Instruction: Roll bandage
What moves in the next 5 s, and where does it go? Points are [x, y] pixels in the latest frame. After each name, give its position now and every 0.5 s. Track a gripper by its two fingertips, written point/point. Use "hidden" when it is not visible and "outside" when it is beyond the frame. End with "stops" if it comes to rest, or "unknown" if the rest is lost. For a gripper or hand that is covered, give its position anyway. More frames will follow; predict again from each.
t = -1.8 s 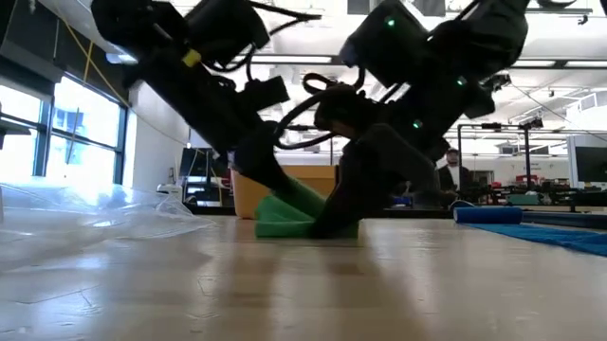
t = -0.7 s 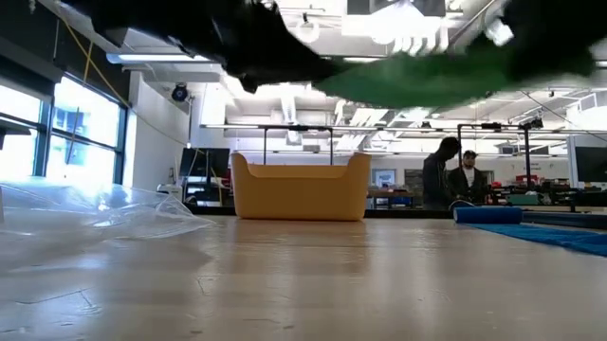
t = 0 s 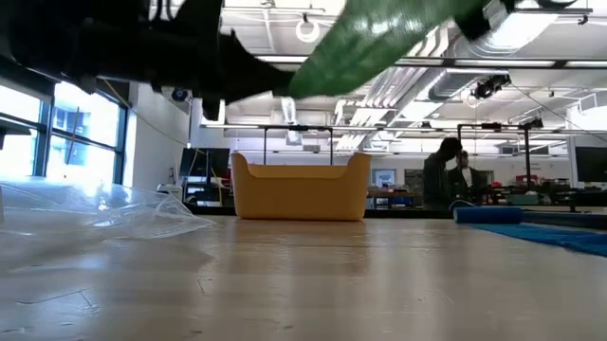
green bandage: [375, 40] [376, 83] [381, 47] [460, 93] [368, 24] [408, 38] [397, 33] [395, 9] [413, 26] [412, 53] [381, 88]
robot's left gripper: [290, 83]/[290, 83] [323, 124]/[323, 123] [328, 78]/[328, 77] outside [336, 43]/[336, 43] [370, 59]/[370, 59] [368, 61]/[368, 60] outside outside outside [354, 95]/[354, 94]
robot's right gripper: outside outside outside [570, 146]/[570, 146] outside outside outside [412, 59]/[412, 59] [422, 28]/[419, 32] outside/[423, 20] [570, 48]/[525, 73]

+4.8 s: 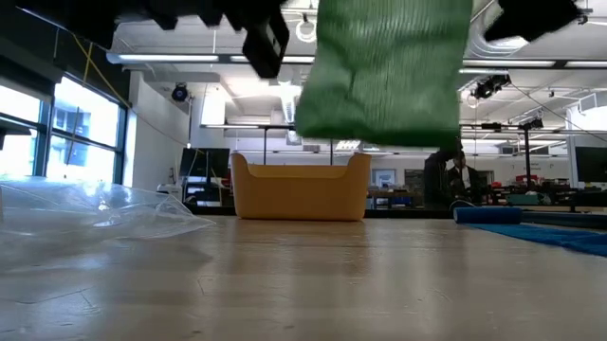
green bandage: [387, 68] [372, 119] [357, 169] [353, 198] [391, 143] [424, 92] [416, 85] [403, 97] [405, 108] [407, 112] [408, 115]
robot's left gripper: outside [333, 182]/[333, 182] [314, 204]/[314, 203] [320, 194]/[320, 194] outside [349, 109]/[349, 108] [342, 137]/[342, 137] [350, 105]/[350, 104] [345, 89]/[345, 88] [342, 96]/[342, 95] [347, 94]/[347, 93]
robot's right gripper: [512, 14]/[483, 37] [450, 153]/[432, 153] [346, 234]/[340, 225] [371, 174]/[370, 174] [428, 192]/[428, 192] [523, 51]/[523, 51] outside [399, 66]/[399, 66] [379, 166]/[379, 166] [409, 114]/[407, 128] [432, 44]/[419, 65]

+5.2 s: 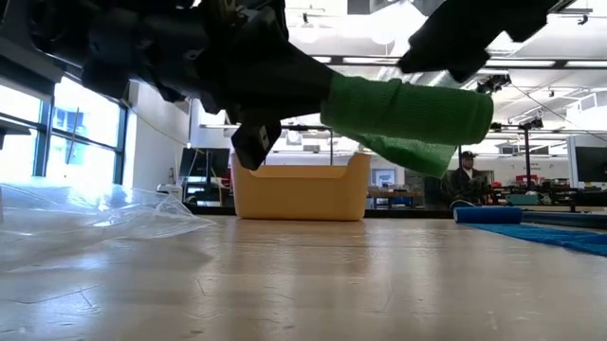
green bandage: [408, 117] [408, 116] [406, 108] [404, 106] [393, 116] [396, 112] [396, 112] [402, 97] [425, 31] [425, 33] [426, 27]
robot's left gripper: [351, 96]/[351, 95] [351, 96]/[351, 95] [351, 97]/[351, 96] [349, 109]/[349, 108] [349, 124]/[349, 123] [349, 118]/[349, 117] [349, 119]/[349, 118] [348, 119]/[349, 118] [358, 4]/[357, 2] [356, 13]/[356, 11] [355, 9]/[355, 7]
robot's right gripper: [406, 49]/[396, 67] [360, 71]/[354, 90] [331, 82]/[330, 84] [320, 67]/[320, 67] outside outside [403, 81]/[383, 74] [376, 48]/[375, 48] [403, 42]/[403, 42] [382, 85]/[382, 86] [392, 59]/[390, 77]

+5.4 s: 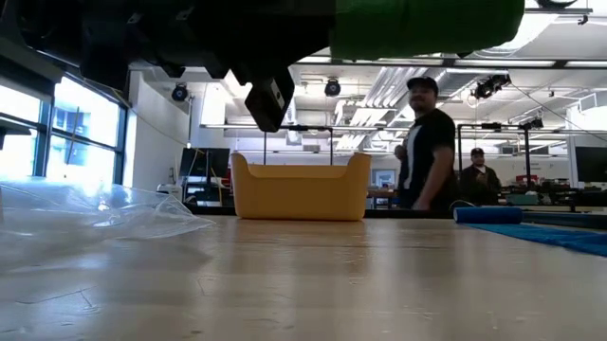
robot's left gripper: [359, 17]/[359, 16] [358, 15]/[358, 13] [359, 16]/[359, 14] [359, 17]/[359, 15] outside outside outside outside outside outside outside
robot's right gripper: [398, 6]/[394, 33] outside outside/[389, 6] outside outside outside outside outside outside outside outside

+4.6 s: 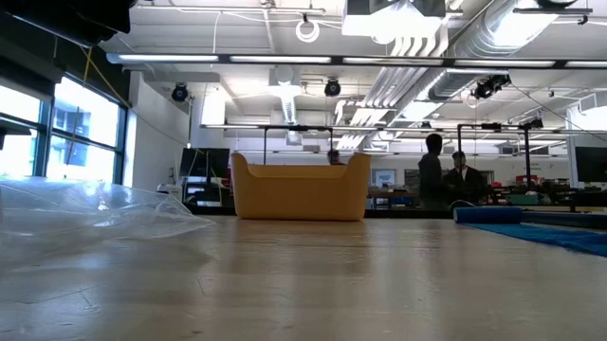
green bandage: hidden hidden hidden [402, 21] [403, 23] [405, 27] [401, 45] [397, 54] [407, 26] [388, 86] [355, 221]
robot's left gripper: outside outside outside [360, 32]/[361, 31] [363, 30]/[363, 28] [362, 25]/[362, 24] [364, 43]/[364, 42] [365, 35]/[366, 33] [365, 38]/[365, 36] [339, 98]/[339, 97] [300, 244]/[300, 244]
robot's right gripper: outside outside outside outside outside outside outside [410, 52]/[400, 36] outside [376, 57]/[376, 57] [372, 162]/[367, 163]

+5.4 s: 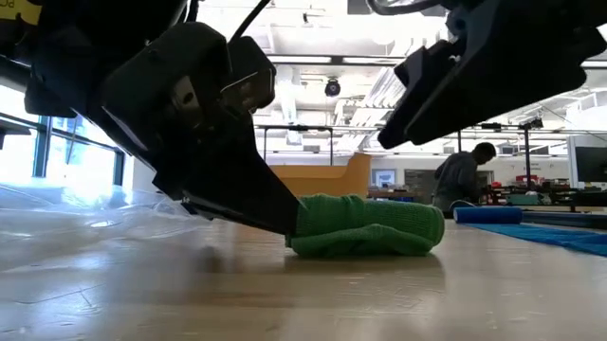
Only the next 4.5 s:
green bandage: [363, 225] [371, 225] [355, 212] [328, 217] [320, 226] stops
clear plastic bag: [90, 218] [90, 218] [90, 218] [90, 218] [90, 218] [90, 218] [90, 218] [113, 214] [125, 212] [133, 211]
robot's left gripper: [307, 237]/[307, 236] [306, 241]/[308, 238] [283, 216]/[288, 204] [264, 168]/[268, 152] [227, 138]/[220, 125] [263, 52]/[259, 20] [44, 165]/[18, 152] [68, 220]/[58, 229] [246, 112]/[251, 111] [10, 117]/outside
robot's right gripper: [405, 139]/[380, 142] [395, 120]/[385, 128] [418, 107]/[405, 113] [418, 103]/[406, 110] [410, 92]/[400, 101] [429, 74]/[414, 91] [391, 27]/[381, 59] [373, 44]/[367, 69] [413, 40]/[398, 69] [414, 38]/[399, 69]

